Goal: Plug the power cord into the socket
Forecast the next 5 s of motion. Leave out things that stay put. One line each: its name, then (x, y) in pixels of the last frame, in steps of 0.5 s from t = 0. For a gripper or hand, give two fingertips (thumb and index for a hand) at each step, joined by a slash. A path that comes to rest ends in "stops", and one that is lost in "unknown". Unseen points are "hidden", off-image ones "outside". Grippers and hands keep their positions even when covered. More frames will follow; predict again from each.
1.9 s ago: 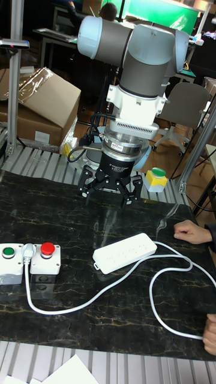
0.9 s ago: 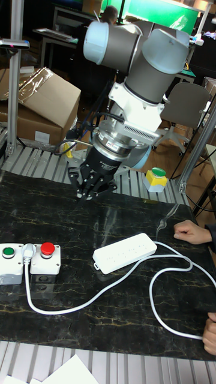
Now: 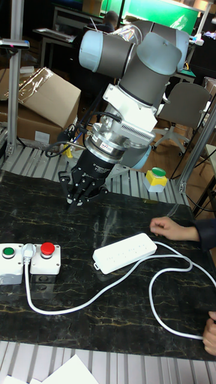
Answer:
white power strip: (125, 253) (125, 253) (120, 250) (114, 245) (98, 223) (101, 219) (104, 217) (102, 217) (102, 217) (102, 221) (102, 228)
black robot gripper: (68, 212)/(70, 213) (80, 215)/(82, 216) (74, 213)/(76, 214) (66, 210)/(69, 211) (47, 216)/(50, 217) (38, 217)/(41, 218) (37, 218)/(40, 219) (32, 225)/(35, 226) (33, 225)/(36, 226) (40, 220)/(42, 221) (50, 226)/(53, 227)
human hand on the left: (151, 230)/(153, 228) (159, 242)/(142, 230) (152, 244)/(136, 228) (144, 247)/(128, 226) (126, 236)/(115, 212) (127, 226)/(119, 207) (129, 226)/(121, 206) (130, 229)/(120, 208) (130, 231)/(118, 210) (129, 234)/(116, 212) (132, 238)/(116, 216)

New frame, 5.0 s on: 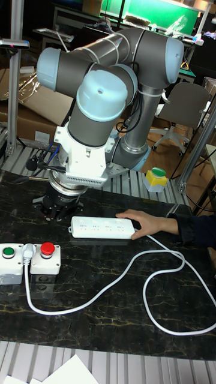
black robot gripper: (50, 226)/(53, 227) (50, 221)/(53, 222) (42, 223)/(44, 224) (33, 236)/(39, 237) (28, 247)/(41, 248) (25, 255)/(41, 257) (25, 255)/(36, 256) (25, 256)/(33, 257) (25, 257)/(30, 258) (25, 257)/(28, 258) (27, 260)/(30, 260)

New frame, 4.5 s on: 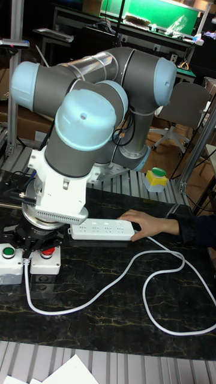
black robot gripper: (25, 257)/(28, 258) (27, 260)/(30, 260) (29, 262)/(33, 263) (24, 260)/(35, 260) (18, 256)/(38, 257) (18, 256)/(38, 258) (18, 256)/(37, 258) (18, 256)/(36, 258) (18, 256)/(36, 257) (20, 257)/(36, 258) (22, 257)/(35, 259)

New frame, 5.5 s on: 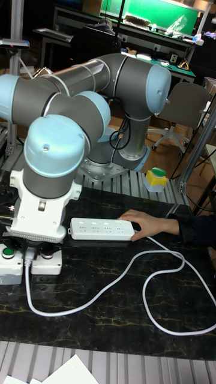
white power plug: (30, 254) (43, 255) (60, 257) (75, 258) (87, 260) (91, 263) (88, 270) (86, 276) (89, 275) (93, 274) (94, 269)
white power strip: (102, 229) (102, 230) (103, 230) (106, 239) (113, 262) (112, 270) (104, 268) (94, 266) (96, 264) (97, 261) (97, 260)
red button box: (47, 263) (47, 263) (47, 263) (47, 263) (47, 263) (46, 263) (44, 263) (43, 263) (36, 263) (27, 263) (24, 263)
green button box: (10, 264) (10, 264) (10, 264) (10, 264) (10, 264) (10, 264) (10, 264) (10, 264) (8, 263) (4, 263) (3, 263)
black robot gripper: (24, 258)/(35, 259) (37, 259)/(49, 261) (54, 261)/(66, 263) (69, 262)/(82, 264) (81, 263)/(94, 265) (85, 266)/(98, 267) (83, 272)/(96, 273) (81, 277)/(94, 278) (85, 277)/(98, 277) (90, 276)/(103, 276) (91, 271)/(104, 270)
human hand on the left: (132, 240)/(118, 218) (132, 240)/(118, 219) (132, 240)/(119, 219) (137, 248)/(122, 226) (148, 269)/(128, 244) (148, 277)/(129, 251) (139, 277)/(126, 251) (129, 278)/(123, 250) (131, 275)/(124, 248) (134, 272)/(127, 245) (135, 269)/(126, 245)

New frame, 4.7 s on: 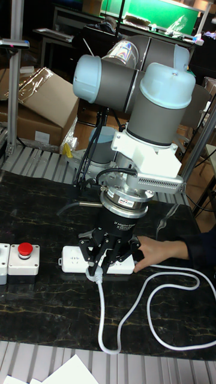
white power plug: (94, 274) (94, 265) (94, 257) (93, 250) (94, 251) (94, 252) (94, 252) stops
white power strip: (98, 260) (97, 261) (96, 261) (96, 261) (95, 260) (95, 259) (94, 258) (95, 256) stops
black robot gripper: (91, 276)/(104, 275) (91, 268)/(103, 266) (91, 260)/(102, 258) (91, 253)/(101, 251) (92, 254)/(101, 252) (92, 255)/(101, 252) stops
human hand on the left: (135, 271)/(128, 244) (134, 268)/(125, 245) (134, 265)/(123, 245) (133, 262)/(121, 246) (132, 259)/(120, 243) (131, 256)/(119, 241) (131, 254)/(118, 239) (130, 251)/(118, 237) stops

